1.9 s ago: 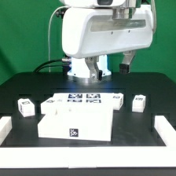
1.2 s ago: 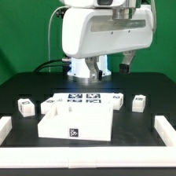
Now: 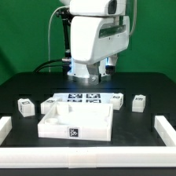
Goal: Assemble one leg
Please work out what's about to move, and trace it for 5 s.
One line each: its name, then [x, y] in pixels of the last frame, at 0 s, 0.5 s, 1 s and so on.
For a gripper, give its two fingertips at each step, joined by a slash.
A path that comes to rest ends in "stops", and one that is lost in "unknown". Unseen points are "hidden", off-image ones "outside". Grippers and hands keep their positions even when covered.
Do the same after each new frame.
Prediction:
white square tabletop: [77, 122] [77, 122] [77, 122] [77, 122] [77, 122] [76, 123] [75, 125] [75, 125] [79, 126] [86, 129] [100, 131]
gripper: [96, 82]/[109, 74] [88, 87]/[94, 80] [83, 96]/[87, 88] [78, 98]/[82, 90] [72, 113]/[77, 103] [72, 114]/[77, 105] [74, 110]/[75, 108] [74, 110]/[75, 109] [75, 111]/[76, 110] [80, 113]/[80, 113] [85, 114]/[85, 113]

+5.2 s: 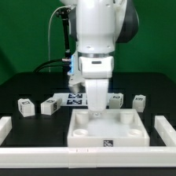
white square tabletop: [107, 132] [127, 135] stops
gripper: [95, 115]/[95, 114] [113, 119]/[112, 118] [113, 121]/[112, 117] [113, 125]/[111, 114] [113, 125]/[111, 114] [112, 112]/[114, 102] [108, 111]/[118, 103] [104, 108]/[127, 104] [117, 104]/[141, 105] [122, 103]/[145, 105] [121, 98]/[144, 99]

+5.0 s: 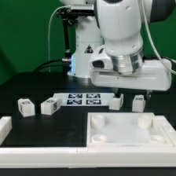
white table leg with tags: [139, 103] [139, 103] [139, 103] [139, 103] [139, 103] [138, 103] [138, 103] [137, 99] [137, 94] [137, 89] [143, 82]
gripper: [121, 98]/[144, 99] [121, 94]/[144, 96] [123, 94]/[145, 96] [130, 98]/[153, 100] [130, 100]/[152, 102] [134, 101]/[144, 102] [134, 101]/[144, 102] [135, 86]/[145, 87] [135, 82]/[146, 83] [132, 87]/[143, 87] [139, 79]/[150, 77]

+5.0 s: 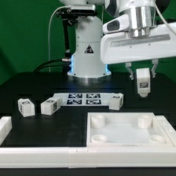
white table leg with tags: [143, 82] [147, 86] [147, 88] [148, 91] [156, 100] [161, 110] [161, 118] [159, 120] [158, 120] [157, 121] [156, 121]
gripper: [139, 79]/[150, 77] [141, 82]/[153, 81] [140, 87]/[152, 86] [136, 90]/[149, 89] [147, 101]/[160, 99] [151, 102]/[165, 100] [151, 114]/[166, 112] [148, 116]/[163, 115] [146, 119]/[160, 118] [140, 121]/[166, 118] [138, 121]/[168, 118]

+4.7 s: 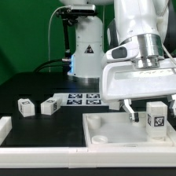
gripper: [138, 121]/[168, 118] [138, 119]/[169, 116] [140, 112]/[171, 108] [138, 118]/[169, 112] [143, 117]/[170, 112] [148, 116]/[163, 113] [150, 115]/[165, 115] [159, 114]/[169, 117] [149, 114]/outside [146, 119]/outside [146, 119]/[174, 113]

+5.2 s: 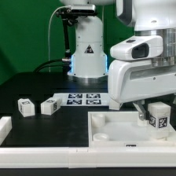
gripper: [148, 119]/[172, 114] [154, 117]/[167, 115] [153, 117]/[168, 117] [155, 116]/[167, 119] [152, 115]/[173, 120] [143, 117]/outside [140, 118]/[172, 115] [143, 118]/[169, 115] [149, 118]/[163, 116] [151, 116]/[166, 118] [154, 116]/[165, 118]

